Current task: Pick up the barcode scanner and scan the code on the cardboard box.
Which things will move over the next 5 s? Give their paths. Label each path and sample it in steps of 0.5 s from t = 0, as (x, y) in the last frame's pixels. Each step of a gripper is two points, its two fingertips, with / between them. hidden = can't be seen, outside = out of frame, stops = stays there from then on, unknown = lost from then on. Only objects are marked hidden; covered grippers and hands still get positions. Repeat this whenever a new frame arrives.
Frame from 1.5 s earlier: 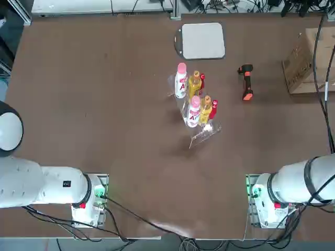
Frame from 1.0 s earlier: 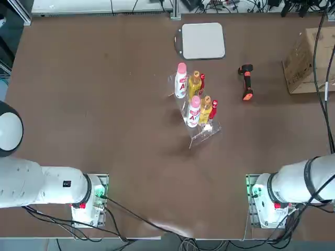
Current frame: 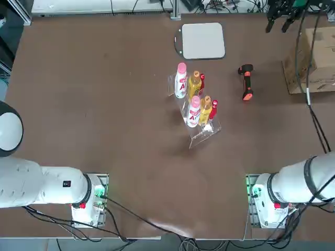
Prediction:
black and orange barcode scanner: (247, 82) (247, 82) (247, 82) (247, 82) (247, 82) (246, 82) (246, 81) (258, 70) (282, 50) (307, 30) (316, 33)
right gripper: (267, 32)/(284, 31) (257, 54)/(272, 53) (247, 77)/(260, 76) (243, 85)/(255, 85) (241, 90)/(253, 89) (242, 91)/(251, 90) (243, 90)/(250, 90) (255, 80)/(262, 79) (278, 59)/(287, 59) (302, 38)/(312, 38) (313, 42)/(321, 42)

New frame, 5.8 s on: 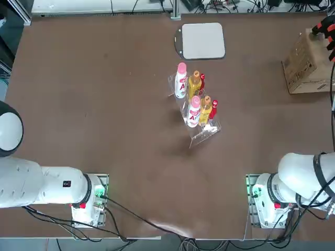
black and orange barcode scanner: (330, 38) (332, 39) (332, 40) (330, 38) (317, 33) (281, 28) (263, 40) (251, 58) (244, 69) (244, 73) (244, 74)
right gripper: (328, 48)/(334, 48) (330, 50)/(334, 50) (332, 50)/(334, 50) (329, 48)/(334, 48) (315, 43)/(325, 43) (277, 37)/(287, 37) (259, 49)/(268, 49) (247, 66)/(255, 66) (241, 77)/(249, 77) (240, 79)/(250, 79) (244, 71)/(257, 71)

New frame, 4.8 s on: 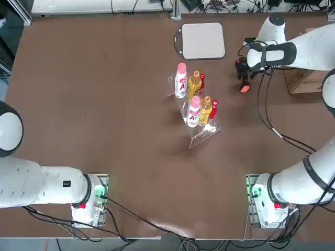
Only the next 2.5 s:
right gripper: (239, 79)/(252, 78) (248, 63)/(262, 63) (267, 35)/(284, 36) (281, 17)/(300, 18) (284, 13)/(303, 13) (285, 12)/(304, 13)

